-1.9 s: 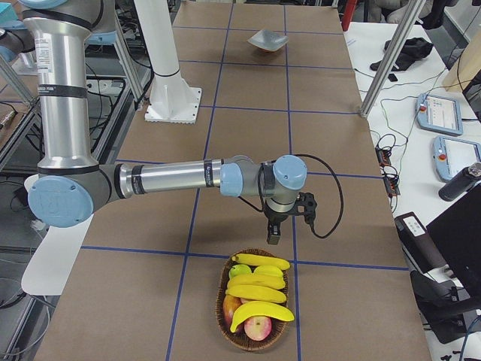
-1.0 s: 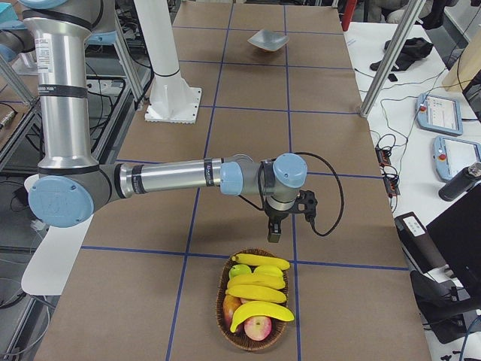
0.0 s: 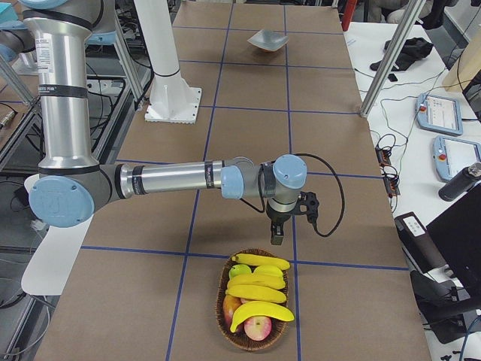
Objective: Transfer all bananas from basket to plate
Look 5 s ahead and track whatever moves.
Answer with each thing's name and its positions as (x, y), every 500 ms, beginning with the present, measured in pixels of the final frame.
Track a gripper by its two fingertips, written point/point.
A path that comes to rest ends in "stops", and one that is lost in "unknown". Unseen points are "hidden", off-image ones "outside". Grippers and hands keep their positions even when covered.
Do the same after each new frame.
robot's right gripper: (274, 215)/(274, 240) (280, 237)/(283, 260) (285, 237)/(289, 259) (282, 240)/(285, 262) (280, 249)/(282, 271) (283, 252)/(284, 270) (282, 255)/(283, 270) (282, 255)/(283, 270) (286, 253)/(287, 266) (283, 256)/(284, 268) (282, 256)/(283, 268)

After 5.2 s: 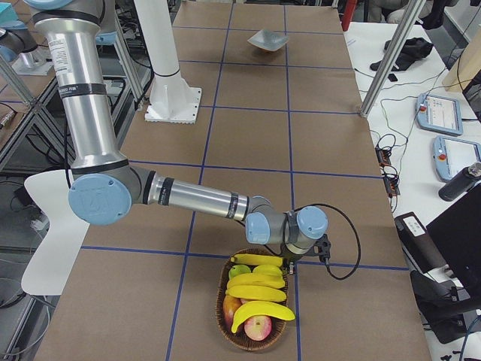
straight yellow banana: (259, 260) (259, 260) (259, 259) (259, 256) (259, 253) (259, 250) (259, 248) (262, 239) (273, 205) (285, 171) (279, 140)
robot's left gripper: outside outside outside outside outside outside outside outside outside outside (279, 5)/(279, 7)
robot's right gripper: (282, 256)/(282, 267) (281, 255)/(282, 265) (281, 251)/(282, 266) (282, 253)/(282, 263) (283, 248)/(284, 257) (283, 242)/(283, 251) (283, 241)/(283, 250) (286, 237)/(286, 246) (295, 211)/(294, 220) (304, 168)/(301, 176) (297, 127)/(295, 134)

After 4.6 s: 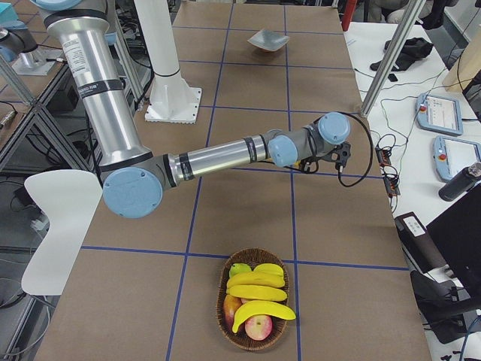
straight yellow banana: (288, 162) (276, 132) (265, 102) (259, 84) (257, 77) (255, 74) (255, 72) (255, 70) stops
robot's left gripper: outside (279, 10)/(279, 11) (272, 28)/(272, 28) (259, 41)/(259, 41) (252, 50)/(254, 51) (255, 58)/(259, 57) (252, 65)/(256, 64) (251, 68)/(254, 67) (250, 69)/(253, 68) stops
robot's right gripper: (303, 156)/(301, 164) (293, 117)/(291, 125) (284, 93)/(282, 100) (278, 82)/(277, 88) (276, 75)/(274, 81) (275, 72)/(273, 79) (275, 71)/(274, 77) (276, 69)/(274, 75) stops

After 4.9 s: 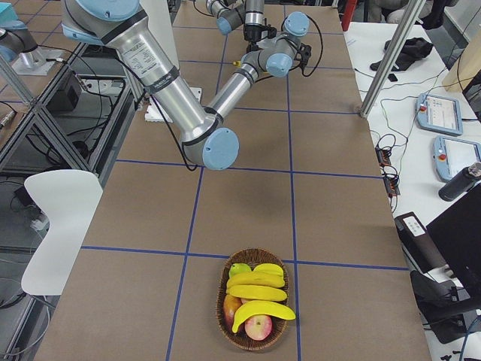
straight yellow banana: (255, 68) (256, 65) (258, 63) (263, 54) (269, 40) (270, 32) (273, 35) (274, 37) stops
robot's left gripper: (250, 70)/(251, 70) (250, 70)/(251, 70) (250, 67)/(251, 67) (257, 56)/(259, 56) (262, 40)/(263, 41) (265, 30)/(265, 32) (268, 32)/(268, 35) (269, 32)/(270, 35) (270, 32)/(270, 35) (269, 27)/(271, 33) (272, 20)/(273, 24)
robot's right gripper: (275, 65)/(273, 72) (276, 61)/(273, 74) (278, 62)/(274, 81) (289, 87)/(284, 107) (294, 107)/(289, 127) (296, 114)/(290, 134) (296, 115)/(290, 135) (296, 115)/(290, 135) (297, 115)/(291, 135) (297, 115)/(291, 135) (296, 124)/(291, 144)

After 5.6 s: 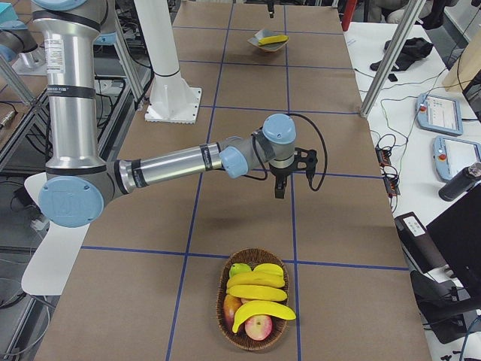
curved yellow banana: (256, 279) (256, 279) (256, 279) (256, 279) (256, 279) (256, 279) (256, 279) (256, 279) (257, 278) (258, 277) (262, 268)
robot's right gripper: (285, 170)/(282, 193) (272, 206)/(270, 229) (266, 235)/(265, 257) (259, 252)/(259, 272) (256, 258)/(256, 277) (253, 262)/(253, 280) (253, 266)/(253, 281) (251, 268)/(251, 284) (250, 271)/(250, 284) (251, 271)/(252, 282) (252, 269)/(254, 280)

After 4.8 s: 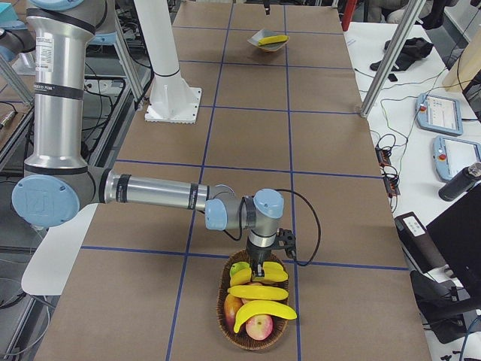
curved yellow banana: (259, 276) (265, 259) (272, 239) (279, 188) (286, 137) (276, 105) (271, 87) (269, 73) (266, 65) (263, 60) (262, 58)
robot's left gripper: (269, 9)/(268, 13) (269, 10)/(268, 13) (269, 10)/(269, 14) (275, 12)/(276, 13) (280, 20)/(283, 19) (278, 36)/(283, 33) (273, 42)/(278, 39) (273, 45)/(278, 41) (270, 51)/(276, 45) (270, 51)/(276, 45) (268, 55)/(273, 49)
robot's right gripper: (252, 269)/(254, 280) (251, 266)/(254, 277) (266, 236)/(269, 247) (287, 184)/(289, 194) (283, 130)/(284, 139) (271, 99)/(271, 107) (268, 79)/(269, 88) (263, 65)/(263, 74) (260, 57)/(260, 66) (258, 51)/(258, 61) (258, 50)/(258, 59)

